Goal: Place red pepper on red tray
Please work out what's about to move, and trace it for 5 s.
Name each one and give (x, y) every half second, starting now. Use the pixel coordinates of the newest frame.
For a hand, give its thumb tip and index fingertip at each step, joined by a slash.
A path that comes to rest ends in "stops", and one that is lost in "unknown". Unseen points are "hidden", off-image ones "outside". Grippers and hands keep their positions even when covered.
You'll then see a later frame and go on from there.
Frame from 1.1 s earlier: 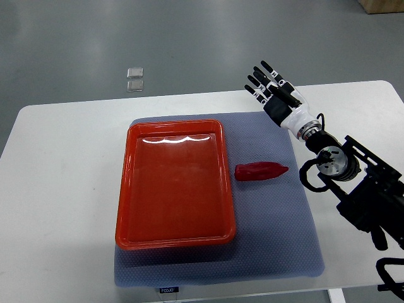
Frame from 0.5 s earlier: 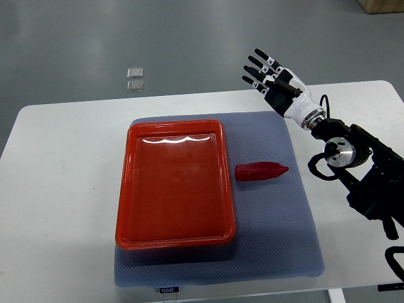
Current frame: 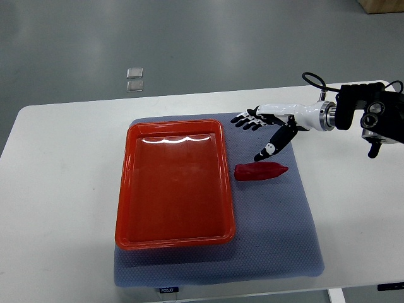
red pepper: (260, 171) (260, 171) (260, 171) (260, 171) (260, 172) (256, 165) (232, 125) (206, 139) (179, 166) (168, 179) (165, 182)
black and white robot hand: (256, 159)/(236, 125) (254, 180)/(234, 146) (260, 185)/(242, 155) (260, 183)/(245, 159) (261, 184)/(248, 164) (258, 173)/(249, 159) (236, 133)/(227, 117) (210, 146)/(201, 131) (182, 171)/(173, 158) (170, 184)/(159, 164) (173, 161)/(162, 130)

